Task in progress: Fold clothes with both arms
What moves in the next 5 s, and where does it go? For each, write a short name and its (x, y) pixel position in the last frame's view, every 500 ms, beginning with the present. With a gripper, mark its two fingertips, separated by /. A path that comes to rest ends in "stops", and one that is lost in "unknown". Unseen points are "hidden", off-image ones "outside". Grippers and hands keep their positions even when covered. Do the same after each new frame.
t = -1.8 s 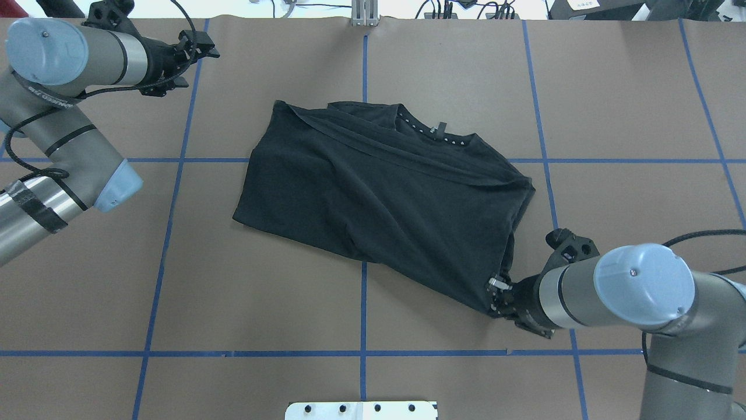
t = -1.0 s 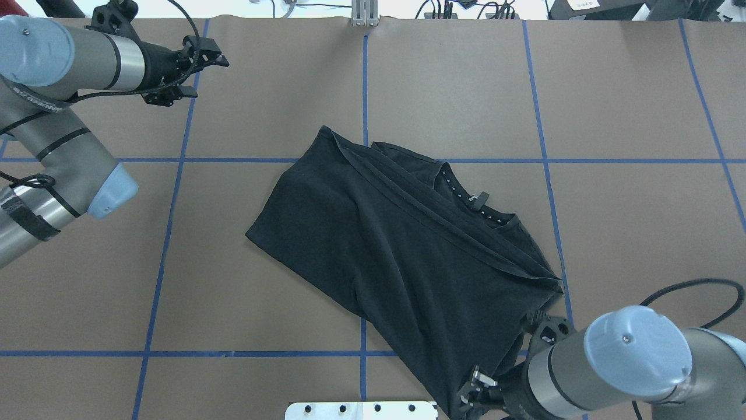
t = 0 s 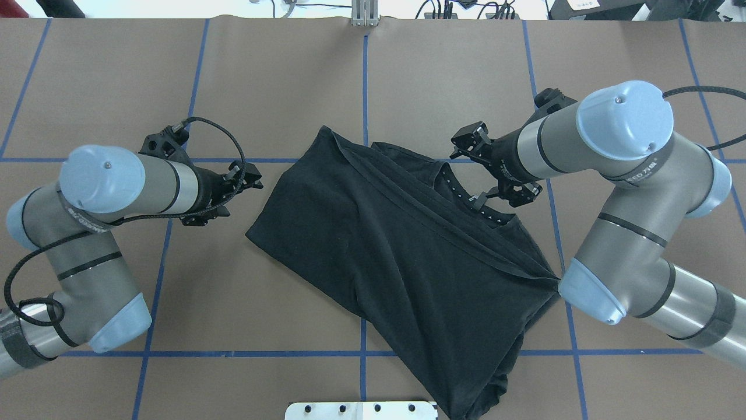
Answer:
black T-shirt: (415, 260) (415, 260) (415, 260) (415, 260) (414, 257) (399, 235) (380, 201) (373, 188) stops
robot's left gripper: (228, 210)/(259, 184) (237, 237)/(265, 216) (240, 237)/(266, 218) (247, 233)/(260, 224) (258, 220)/(258, 220) (265, 138)/(266, 138) (294, 62)/(295, 62) (309, 45)/(311, 44) (287, 52)/(318, 39) (252, 75)/(286, 61) (210, 102)/(244, 88)
robot's right gripper: (455, 158)/(488, 193) (457, 144)/(489, 179) (459, 145)/(491, 180) (460, 146)/(492, 180) (458, 147)/(490, 181) (458, 147)/(490, 181) (459, 146)/(490, 180) (459, 144)/(490, 178) (434, 166)/(467, 197) (398, 209)/(435, 227) (411, 249)/(436, 238)

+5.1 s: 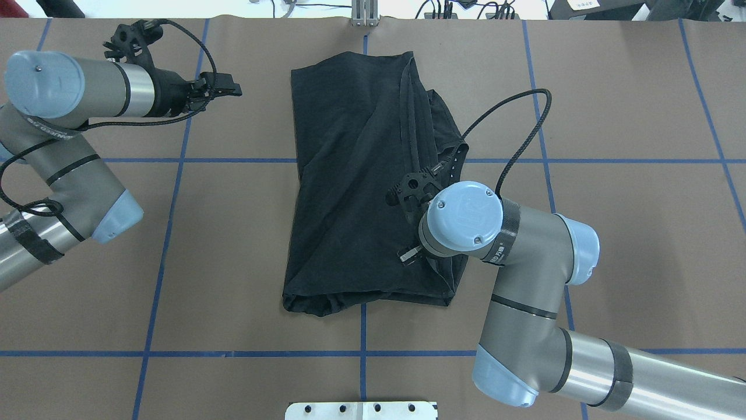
black T-shirt: (371, 187) (371, 187) (371, 187) (371, 187) (371, 187) (374, 193) (377, 196) stops
robot's right gripper: (416, 252)/(437, 239) (422, 262)/(435, 251) (425, 266)/(436, 257) (431, 264)/(434, 262) (445, 253)/(445, 253) (451, 283)/(451, 283) (456, 286)/(456, 286) (459, 294)/(462, 293) (438, 289)/(468, 291) (437, 273)/(461, 288) (444, 275)/(465, 292)

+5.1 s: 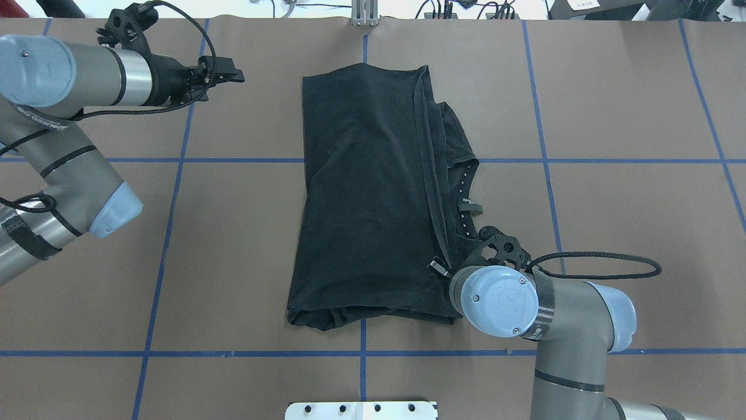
robot's left gripper: (208, 95)/(241, 77) (208, 94)/(242, 77) (208, 94)/(241, 77) (208, 93)/(241, 76) (207, 92)/(241, 74) (208, 92)/(241, 74) (219, 110)/(249, 84) (232, 188)/(262, 158) (244, 236)/(275, 206) (249, 269)/(280, 239) (273, 303)/(297, 279)
robot's right gripper: (443, 276)/(465, 293) (443, 278)/(464, 294) (443, 279)/(465, 297) (441, 283)/(467, 303) (451, 293)/(455, 295) (450, 292)/(452, 293) (448, 290)/(450, 291) stops

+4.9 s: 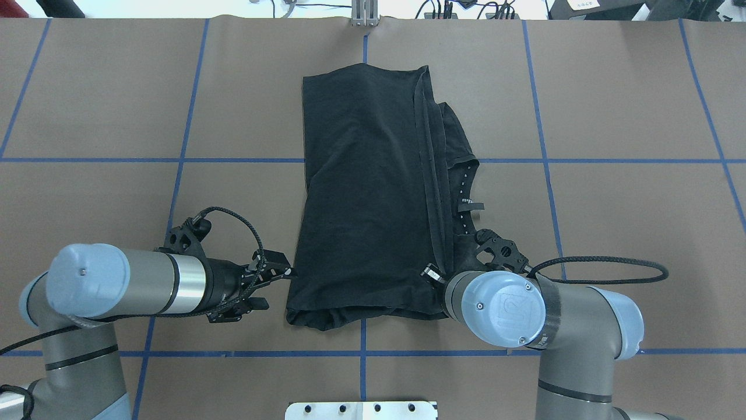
black T-shirt: (380, 199) (380, 199) (380, 199) (380, 199) (380, 199) (379, 201) (378, 203) (376, 213) (372, 227) (369, 241) (372, 214)
robot's left gripper: (266, 299)/(294, 271) (283, 303)/(302, 284) (282, 303)/(300, 284) (282, 309)/(300, 290) (285, 319)/(302, 302) (287, 321)/(299, 309) (292, 315)/(292, 315) (279, 330)/(280, 330) (284, 356)/(284, 355) (277, 349)/(278, 348) (283, 234)/(283, 234)
robot's right gripper: (444, 290)/(445, 291) (443, 290)/(444, 291) (443, 290)/(444, 291) (442, 290)/(443, 291) (442, 290)/(443, 291) (442, 290)/(443, 291) (441, 290)/(443, 291) (441, 289)/(442, 290) (452, 301)/(454, 302) (457, 309)/(458, 310) (460, 208)/(461, 210)

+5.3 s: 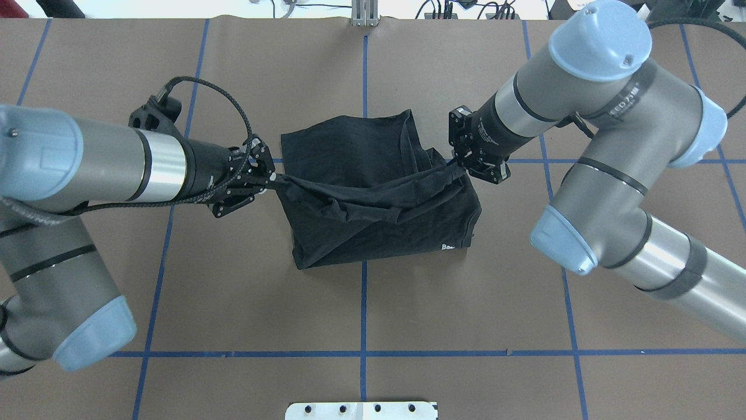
black T-shirt: (374, 194) (370, 184) (367, 177) stops
robot's left gripper: (280, 181)/(281, 181) (273, 132)/(273, 131) (274, 115)/(275, 114) (230, 91)/(253, 68) (220, 91)/(249, 66) (174, 94)/(208, 83) (67, 94)/(104, 103) outside outside outside outside
robot's right gripper: (451, 167)/(452, 168) (428, 124)/(429, 125) (420, 107)/(421, 109) (421, 55)/(443, 77) (446, 53)/(479, 78) (522, 63)/(561, 78) (621, 67)/(664, 74) (715, 80)/outside outside outside outside

